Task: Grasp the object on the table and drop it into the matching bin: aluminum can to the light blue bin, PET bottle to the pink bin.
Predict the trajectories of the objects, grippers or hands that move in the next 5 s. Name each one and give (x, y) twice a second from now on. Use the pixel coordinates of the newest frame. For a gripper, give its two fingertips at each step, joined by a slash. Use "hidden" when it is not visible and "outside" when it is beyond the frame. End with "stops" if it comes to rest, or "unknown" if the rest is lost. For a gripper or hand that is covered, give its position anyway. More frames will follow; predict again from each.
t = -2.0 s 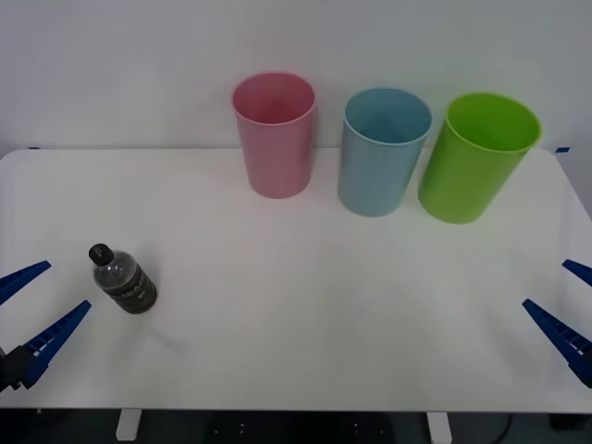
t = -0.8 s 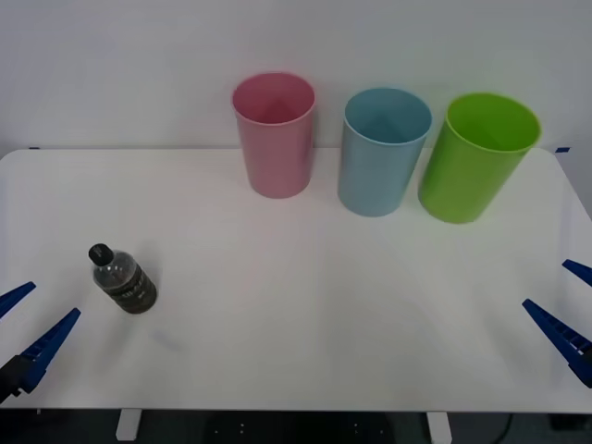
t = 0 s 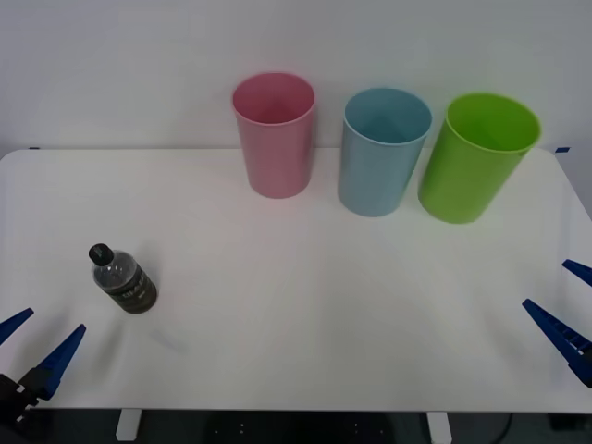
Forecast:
PET bottle with black cap: (124, 280) (124, 280) (124, 280) (124, 280) (124, 280) (124, 280) (122, 278) (117, 273) (98, 249) (85, 209) (98, 154)
robot's left gripper: (77, 326)/(29, 312) (101, 326)/(52, 310) (126, 312)/(78, 298) (141, 295)/(94, 282) (151, 281)/(105, 268) (155, 276)/(110, 264) (142, 273)/(123, 267) (135, 269)/(126, 266) (118, 240)/(107, 238) (102, 202)/(91, 200) (118, 150)/(108, 148)

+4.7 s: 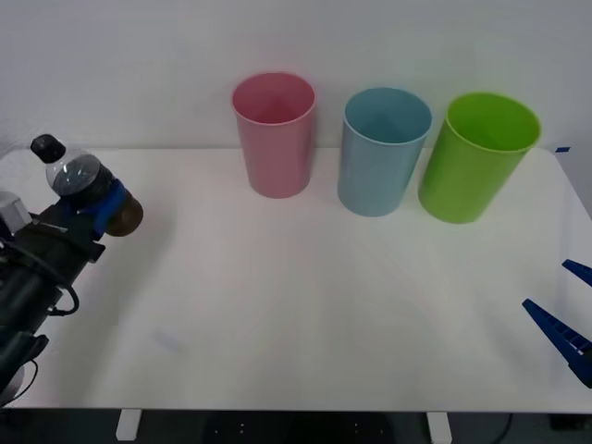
PET bottle with black cap: (90, 187) (104, 126) (152, 87) (201, 49) (232, 36) (259, 28) (273, 69) (279, 113) hidden hidden hidden
robot's left gripper: (110, 181)/(99, 179) (127, 121)/(116, 120) (164, 74)/(154, 72) (217, 42)/(207, 41) (265, 25)/(255, 23) (281, 23)/(270, 20) (288, 24)/(263, 18) (298, 27)/(249, 17) (276, 36)/(229, 29) (230, 63)/(184, 54) (165, 105)/(120, 90)

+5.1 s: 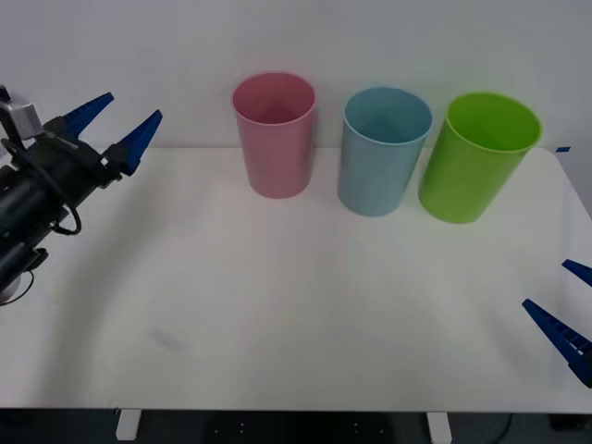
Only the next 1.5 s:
robot's left gripper: (154, 112)/(110, 97) (96, 175)/(48, 149) (72, 243)/(24, 203) (59, 278)/(15, 239)

